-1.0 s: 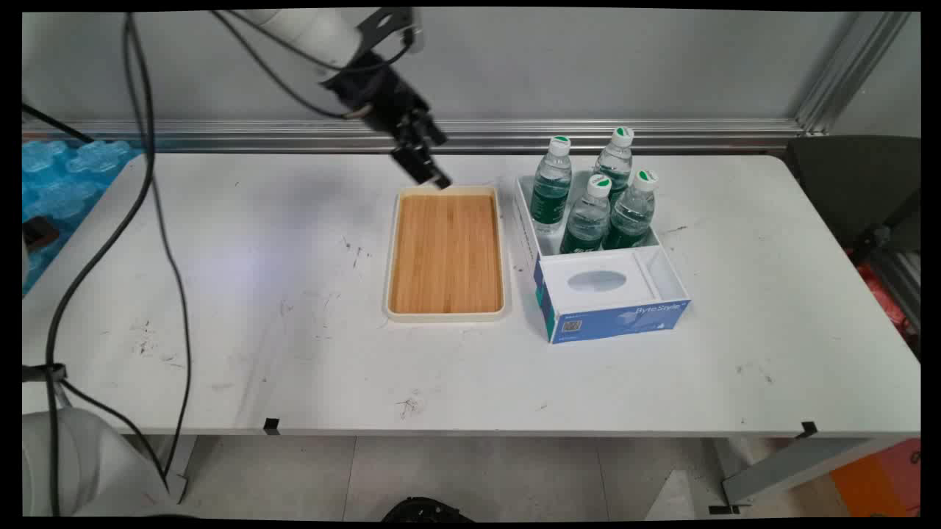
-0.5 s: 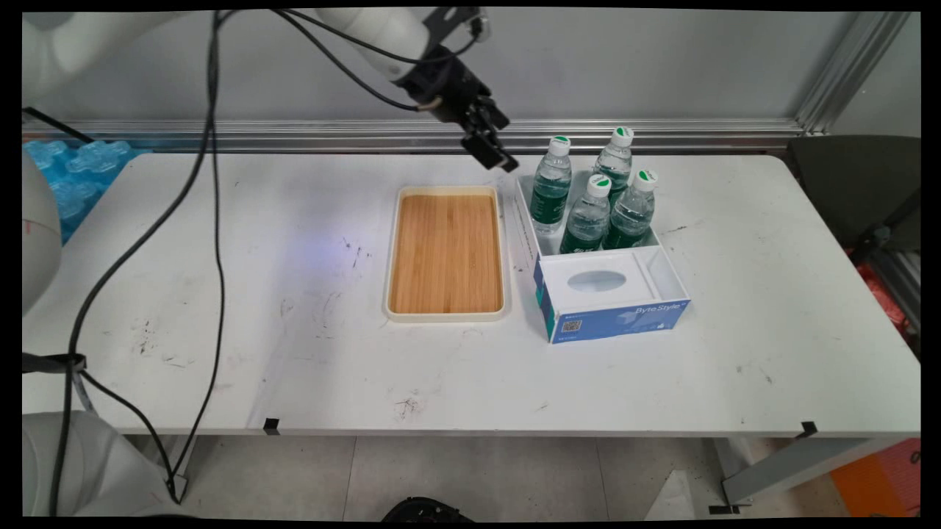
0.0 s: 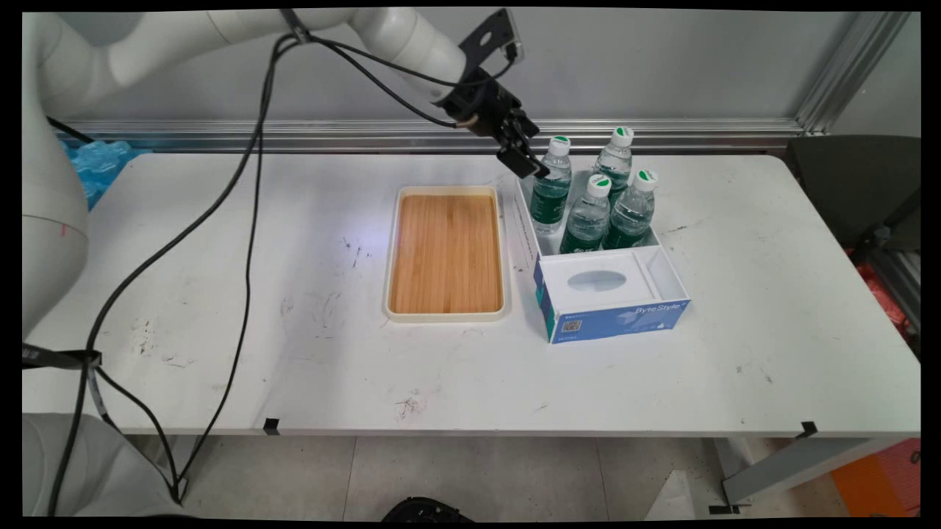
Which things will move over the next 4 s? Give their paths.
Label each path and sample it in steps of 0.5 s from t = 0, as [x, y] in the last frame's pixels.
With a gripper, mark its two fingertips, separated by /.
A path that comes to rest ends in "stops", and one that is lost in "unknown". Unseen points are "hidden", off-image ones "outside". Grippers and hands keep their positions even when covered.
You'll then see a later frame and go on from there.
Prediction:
water bottle with green label: [551, 188] [552, 187] [553, 184] [554, 176] [551, 147] [504, 157] [472, 191] [476, 205] [480, 220]
robot gripper: [544, 173]/[535, 132] [558, 187]/[549, 148] [565, 188]/[555, 156] [567, 181]/[557, 149] [563, 151]/[554, 118] [514, 160]/[510, 126] [481, 195]/[478, 160] [484, 211]/[481, 172] [488, 226]/[483, 184]

